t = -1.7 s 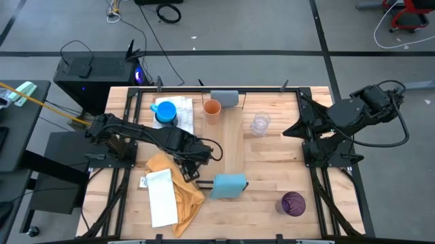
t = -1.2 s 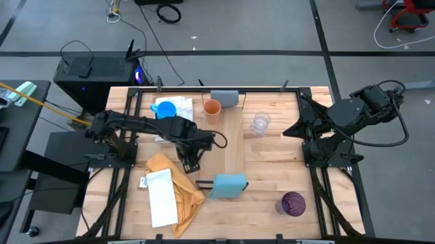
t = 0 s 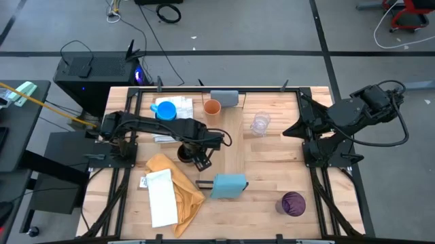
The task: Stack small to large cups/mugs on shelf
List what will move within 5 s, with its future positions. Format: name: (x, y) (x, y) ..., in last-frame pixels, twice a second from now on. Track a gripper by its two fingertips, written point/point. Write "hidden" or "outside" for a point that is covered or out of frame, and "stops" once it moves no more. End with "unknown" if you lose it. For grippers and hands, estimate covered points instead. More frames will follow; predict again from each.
dark grey tumbler: (186, 152) (186, 152) (186, 152) (187, 152) (189, 151) (191, 149) (197, 146) (202, 146) (199, 145) (195, 127) (180, 90)
robot's left gripper: (194, 152)/(198, 159) (196, 154)/(197, 155) (195, 153)/(195, 153) (191, 154)/(191, 154) (192, 147)/(192, 147) (195, 152)/(195, 152) (197, 149)/(197, 149) (198, 159)/(198, 159) (192, 140)/(192, 140) (191, 137)/(191, 137) (167, 100)/(167, 100)

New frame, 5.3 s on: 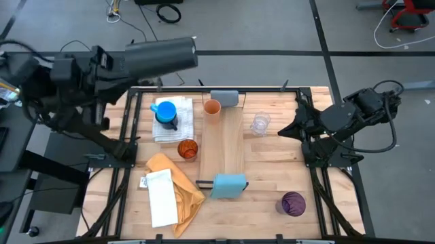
dark grey tumbler: (161, 58) (165, 89) (170, 120) (151, 132) (155, 141) (160, 144) (164, 144) stops
robot's left gripper: (143, 83)/(143, 83) (182, 118)/(182, 118) (159, 127)/(159, 127) (144, 139)/(144, 139) (152, 146)/(152, 146) (162, 146)/(162, 146) (167, 147)/(167, 147) (170, 148)/(171, 148) (169, 147)/(171, 149) (166, 146)/(172, 152) (179, 140)/(186, 146)

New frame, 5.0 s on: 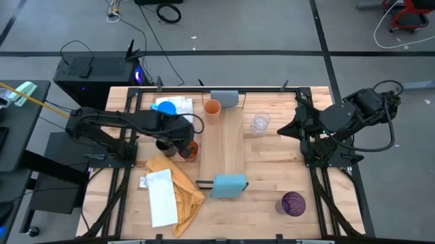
robot's left gripper: (179, 140)/(186, 146) (185, 146)/(190, 153) (190, 152)/(193, 159) (189, 155)/(192, 162) (190, 155)/(192, 162) (191, 157)/(192, 157) (190, 156)/(190, 157) (193, 152)/(193, 152) (203, 139)/(203, 140) (208, 140)/(209, 141) (212, 139)/(212, 139)

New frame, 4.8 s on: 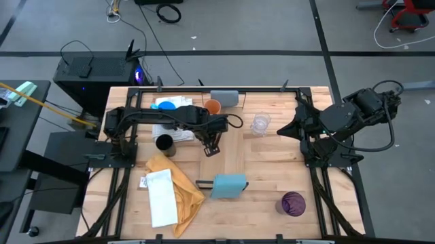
robot's left gripper: (211, 139)/(211, 139) (212, 138)/(212, 139) (212, 137)/(213, 140) (212, 136)/(214, 141) (206, 121)/(208, 126) (205, 127)/(208, 134) (205, 126)/(208, 132) (190, 106)/(193, 112) (172, 99)/(177, 104) (167, 99)/(171, 105) (166, 98)/(170, 104)

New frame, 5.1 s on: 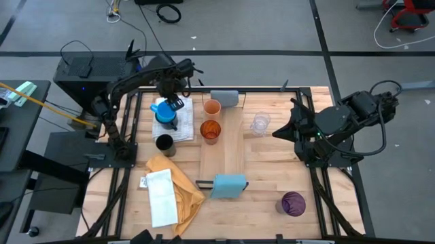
blue plastic mug: (165, 112) (165, 112) (171, 105) (194, 96) (211, 129) (205, 145) (209, 155) (216, 162) (217, 160) (218, 160) (221, 160)
robot's left gripper: (166, 98)/(170, 104) (159, 106)/(161, 111) (164, 102)/(164, 102) (187, 90)/(187, 91) (207, 119)/(207, 119) (206, 146)/(206, 147) (220, 145)/(220, 145) (219, 156)/(219, 157) (221, 154)/(221, 154) stops
robot's right gripper: (273, 135)/(273, 135) (273, 135)/(273, 135) (273, 135)/(273, 135) (273, 135)/(273, 135) (273, 134)/(273, 133) (273, 135)/(273, 134) (254, 151)/(254, 150) (234, 142)/(234, 136) (226, 149)/(225, 143) (223, 149)/(222, 144) (223, 148)/(223, 145)

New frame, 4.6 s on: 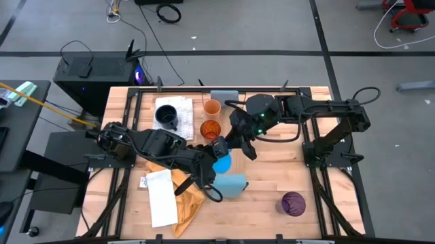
blue plastic mug: (218, 160) (221, 160) (224, 160) (228, 159) (232, 156) (239, 152) (247, 147) (244, 147) (235, 150) (230, 151) (227, 152)
robot's left gripper: (222, 154)/(222, 154) (223, 152)/(222, 153) (228, 144)/(225, 146) (230, 141)/(226, 143) (236, 136)/(232, 138) (238, 131)/(233, 134) (235, 121)/(232, 126) (218, 101)/(220, 111) (199, 89)/(204, 98) stops
robot's right gripper: (223, 148)/(222, 144) (223, 147)/(222, 145) (222, 142)/(222, 141) (221, 141)/(221, 140) (222, 140)/(222, 139) (225, 137)/(225, 136) (234, 135)/(234, 134) (247, 103)/(247, 102) (243, 133)/(243, 132) (245, 125)/(246, 125) (237, 138)/(237, 138)

